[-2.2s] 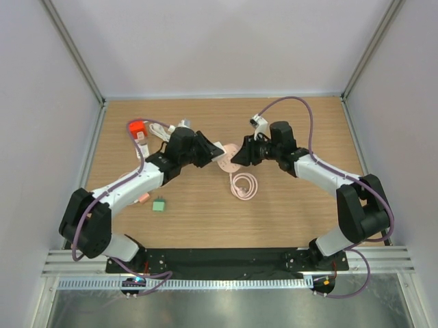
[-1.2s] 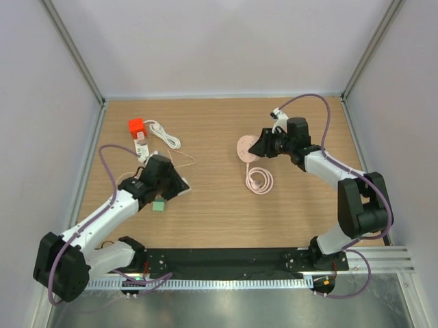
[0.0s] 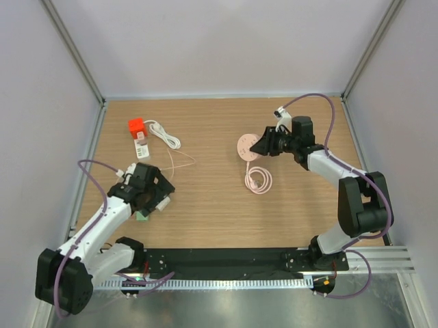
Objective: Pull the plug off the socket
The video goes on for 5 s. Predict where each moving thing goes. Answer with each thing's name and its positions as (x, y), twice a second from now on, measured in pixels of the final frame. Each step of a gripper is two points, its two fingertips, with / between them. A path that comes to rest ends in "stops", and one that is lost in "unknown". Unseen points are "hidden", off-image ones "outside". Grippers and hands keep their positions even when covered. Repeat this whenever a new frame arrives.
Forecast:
round pink socket: (248, 147) (272, 138) (291, 122) (304, 114) (306, 117) stops
white power strip: (141, 145) (141, 145) (141, 145) (141, 145) hidden hidden (141, 145) (141, 145) (140, 145) (145, 145) (172, 128)
red cube plug: (137, 128) (137, 128) (137, 128) (137, 128) (137, 128) (137, 128) (137, 128) (137, 128) hidden hidden (170, 105)
robot's left gripper: (154, 207)/(172, 191) (154, 188)/(174, 178) (149, 184)/(170, 177) (146, 183)/(168, 176) (149, 176)/(171, 167) (144, 157)/(164, 144) (133, 140)/(149, 129) (134, 141)/(145, 135) (139, 142)/(146, 140) (144, 139)/(150, 138) (168, 121)/(173, 119)
robot's right gripper: (251, 149)/(256, 148) (274, 140)/(279, 142) (298, 115)/(304, 117) (302, 115)/(312, 117) (306, 120)/(324, 124) (282, 122)/(300, 117) (257, 152)/(269, 145) (258, 152)/(269, 145) (258, 152)/(270, 145) (258, 153)/(269, 146) (256, 154)/(266, 148)

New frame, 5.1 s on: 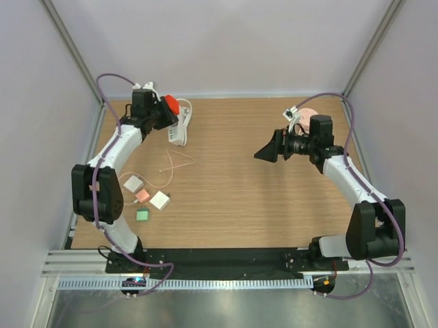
white power strip: (176, 126) (222, 138) (243, 147) (247, 150) (248, 150) (254, 149) (263, 148) (271, 146) (267, 147) (265, 147) (263, 148)
red cube plug: (170, 105) (215, 117) (233, 129) (235, 133) (236, 134) (241, 134) (249, 134) (258, 134) (253, 135) (250, 135) (248, 136)
robot's left gripper: (173, 121)/(178, 119) (218, 134)/(223, 131) (238, 145)/(242, 142) (241, 149)/(246, 146) (241, 150)/(246, 147) (242, 151)/(247, 147) (233, 151)/(239, 148) (200, 185)/(206, 183) (176, 199)/(181, 195) (168, 205)/(183, 194) (176, 188)/(193, 176)
robot's right gripper: (255, 155)/(265, 150) (248, 157)/(258, 155) (240, 161)/(254, 161) (243, 162)/(248, 162) (246, 161)/(252, 162) (247, 161)/(253, 160) (270, 154)/(278, 155) (272, 154)/(278, 155) (267, 155)/(273, 155) stops

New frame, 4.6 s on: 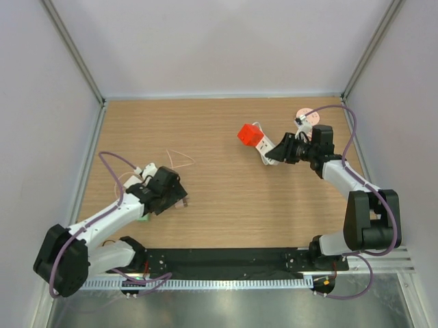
white power strip: (265, 147) (263, 148) (257, 152) (259, 150) (258, 151) (258, 151) (257, 151) stops
red cube plug: (250, 135) (248, 136) (240, 142) (242, 142) (241, 144) (240, 144) (239, 145) (239, 146) (237, 145) (237, 144) (239, 142)
robot's left gripper: (166, 205)/(183, 194) (187, 179)/(202, 168) (230, 148)/(236, 132) (236, 151)/(243, 133) (231, 153)/(243, 138) (224, 149)/(238, 135) (226, 156)/(240, 142) (238, 155)/(248, 139) (237, 151)/(242, 139) (236, 150)/(240, 138) (240, 147)/(246, 137)
robot's right gripper: (267, 155)/(272, 155) (265, 155)/(270, 156) (259, 160)/(264, 158) (261, 159)/(267, 157) (260, 161)/(266, 158) (261, 160)/(267, 158) (260, 160)/(266, 158) (259, 160)/(265, 158) (257, 159)/(263, 157) (253, 159)/(260, 156) (247, 164)/(257, 159)

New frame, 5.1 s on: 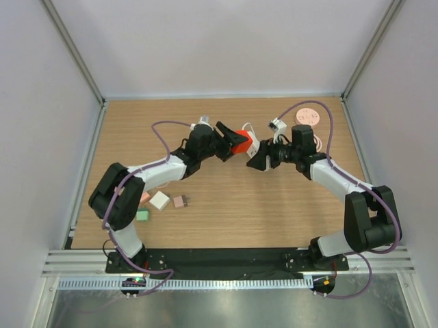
white power strip: (255, 151) (254, 156) (254, 156) (253, 153) (252, 149) (260, 144) (272, 140) (273, 143) (270, 146) stops
red cube plug: (240, 141) (240, 144) (241, 144) (239, 143) (237, 140) (234, 140) (230, 145) (234, 158) (235, 173) (230, 176) (214, 180)
robot's left gripper: (239, 149)/(246, 138) (237, 150)/(246, 142) (238, 152)/(248, 144) (236, 151)/(243, 140) (234, 149)/(244, 142) (233, 148)/(242, 142) (225, 150)/(233, 141) (231, 165)/(239, 165) (233, 178)/(235, 184) (229, 180)/(235, 183) (210, 188)/(222, 186)
robot's right gripper: (247, 164)/(257, 159) (247, 167)/(255, 162) (249, 165)/(254, 164) (253, 159)/(259, 157) (251, 158)/(256, 156) (251, 155)/(257, 152) (274, 146)/(283, 145) (272, 152)/(278, 151) stops

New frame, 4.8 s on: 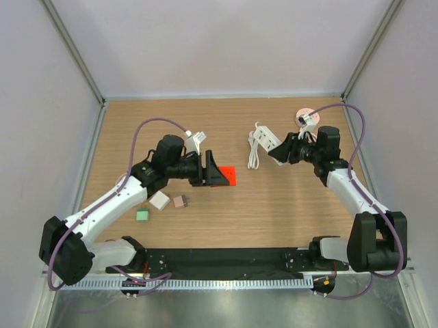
white power strip: (270, 146) (270, 145) (270, 145) (270, 145) (270, 145) (269, 146) (270, 143) (280, 124) (280, 97) (283, 126) (279, 133)
red cube plug: (224, 176) (202, 186) (192, 193) (188, 194) (185, 196) (189, 208) (191, 212) stops
small dusty-pink plug: (180, 202) (180, 202) (179, 201) (174, 199) (170, 198) stops
robot's left gripper: (219, 183)/(228, 182) (195, 193)/(208, 189) (186, 199)/(199, 195) (182, 199)/(196, 195) (169, 195)/(190, 192) (162, 184)/(186, 181) (165, 176)/(187, 170) (178, 177)/(195, 168) (184, 177)/(198, 166) stops
robot's right gripper: (270, 152)/(275, 151) (270, 152)/(275, 151) (270, 152)/(275, 152) (270, 152)/(275, 152) (269, 153)/(275, 152) (268, 154)/(274, 153) (270, 152)/(275, 152) (277, 126)/(282, 129) (277, 100)/(281, 104) (279, 131)/(284, 135) (277, 139)/(284, 145)

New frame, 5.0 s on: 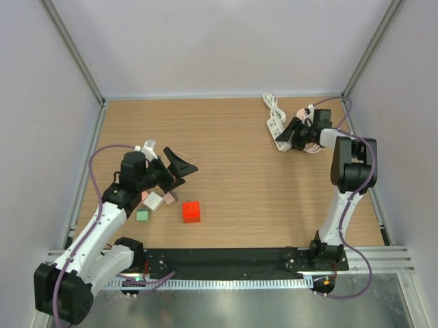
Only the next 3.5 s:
white power strip: (279, 134) (272, 126) stops
robot's left gripper: (185, 180)/(196, 168) (184, 179)/(196, 167) (183, 177)/(195, 165) (183, 174)/(195, 165) (137, 168)/(161, 160) (122, 177)/(148, 169) stops
robot's right gripper: (276, 140)/(285, 146) (283, 128)/(301, 134) (272, 130)/(279, 137) (274, 146)/(283, 149) (295, 150)/(318, 149) (307, 151)/(332, 153) (313, 148)/(339, 154) (313, 150)/(339, 156)

